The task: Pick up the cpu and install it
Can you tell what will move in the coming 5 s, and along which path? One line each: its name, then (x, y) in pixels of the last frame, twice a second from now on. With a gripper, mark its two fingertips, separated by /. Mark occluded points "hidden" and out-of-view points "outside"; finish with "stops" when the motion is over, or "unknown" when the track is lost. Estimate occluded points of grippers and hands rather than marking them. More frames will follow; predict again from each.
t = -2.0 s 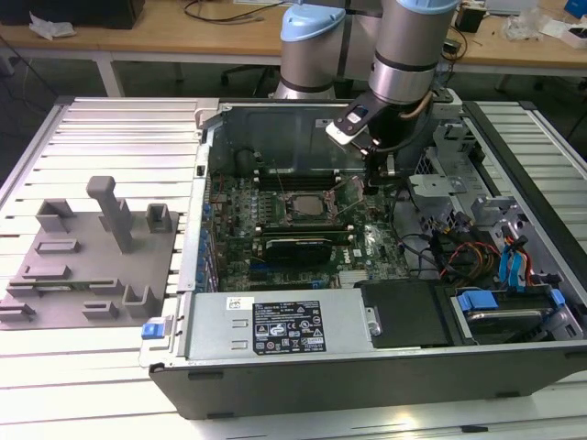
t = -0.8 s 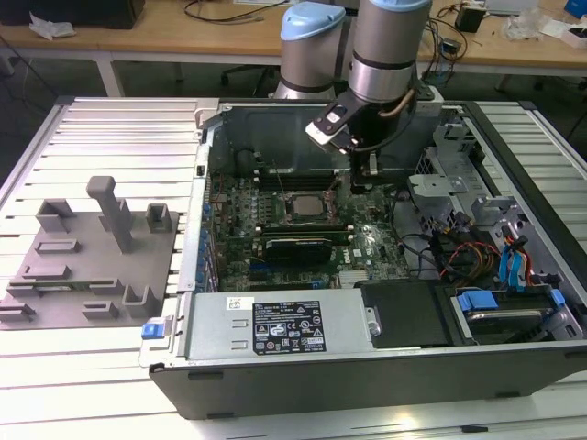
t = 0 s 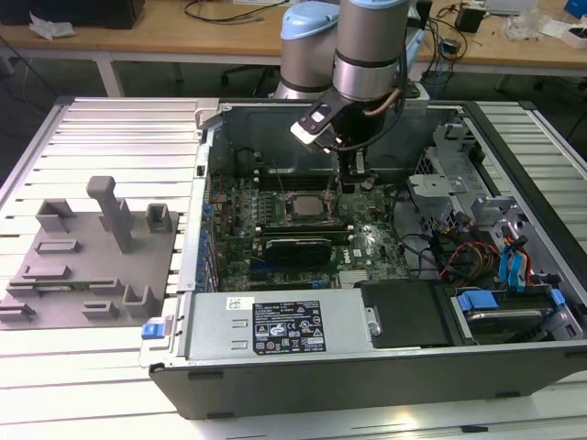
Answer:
metal CPU socket retention plate: (331, 193) (322, 195) (314, 199) (307, 205) stops
gripper: (345, 192)/(345, 192) (339, 192)/(339, 192) (338, 192)/(338, 192) (335, 192)/(335, 192) (332, 192)/(332, 192) (319, 195)/(318, 194) stops

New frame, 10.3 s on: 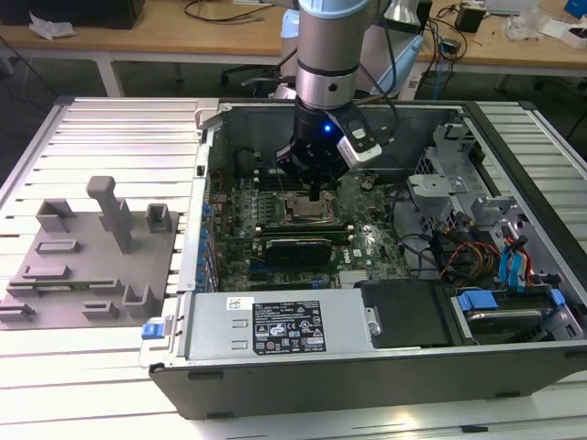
gripper: (313, 199)/(313, 199) (306, 201)/(305, 201) (299, 203)/(299, 203) (294, 205)/(294, 205) stops

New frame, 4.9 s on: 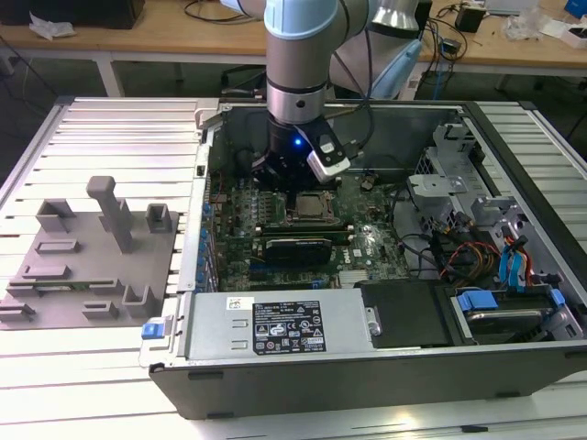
gripper: (291, 206)/(290, 206) (291, 203)/(290, 203) (291, 199)/(291, 199) (292, 194)/(291, 194) (293, 191)/(292, 191) (300, 191)/(300, 191) (311, 191)/(311, 191) stops

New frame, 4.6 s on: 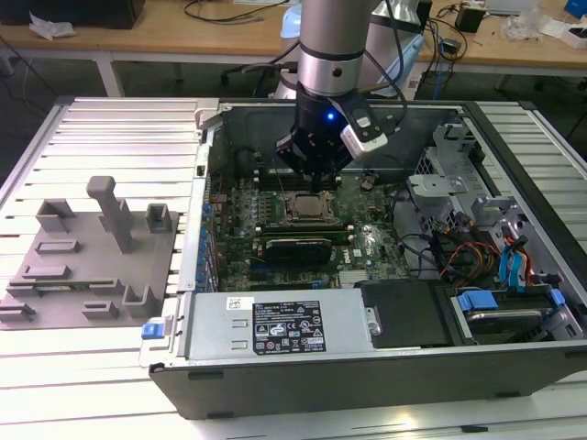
gripper: (314, 191)/(313, 191) (314, 191)/(313, 191) (314, 191)/(314, 191) (309, 191)/(309, 191) (295, 191)/(295, 191) (284, 191)/(284, 191) (276, 191)/(276, 191) (270, 188)/(270, 188) (267, 180)/(267, 180) (266, 170)/(266, 170) (266, 169)/(266, 169)

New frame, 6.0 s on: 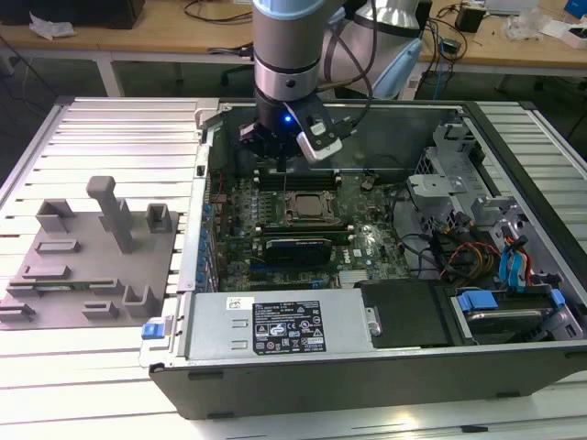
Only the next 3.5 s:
thin metal socket lever: (285, 181) (294, 183) (302, 185) stops
gripper: (284, 170)/(283, 170) (288, 170)/(288, 170) (289, 170)/(288, 170) (290, 172)/(290, 172) (292, 174)/(292, 174) (294, 177)/(293, 177) (302, 181)/(302, 181) (304, 180)/(304, 180)

